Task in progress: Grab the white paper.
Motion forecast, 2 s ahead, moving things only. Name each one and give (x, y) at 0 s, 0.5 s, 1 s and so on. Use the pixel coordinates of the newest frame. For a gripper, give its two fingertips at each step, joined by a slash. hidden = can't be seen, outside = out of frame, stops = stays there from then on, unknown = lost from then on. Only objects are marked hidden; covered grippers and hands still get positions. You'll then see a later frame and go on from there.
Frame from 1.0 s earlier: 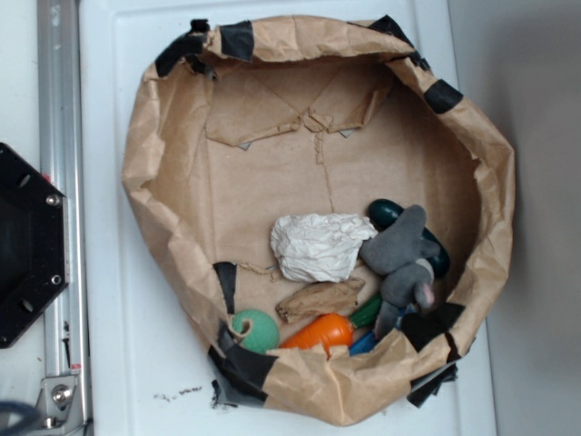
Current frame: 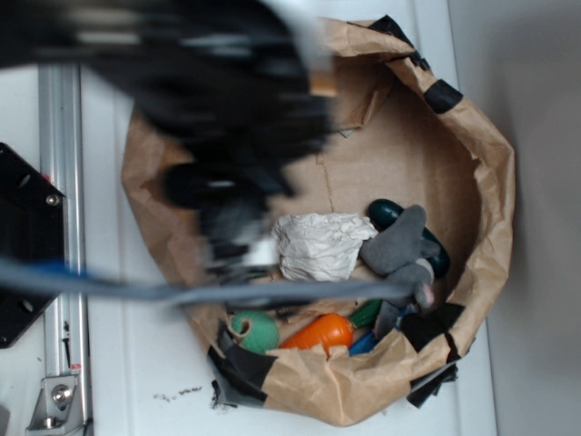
crumpled white paper: (320, 246) (320, 246) (322, 247) (307, 194) (280, 104)
green ball: (253, 332) (253, 332) (257, 330) (254, 312) (243, 287)
black robot gripper: (313, 123)/(195, 123) (371, 183)/(263, 175) (355, 236)/(272, 226) (335, 189)/(266, 182) (304, 98)/(231, 95)

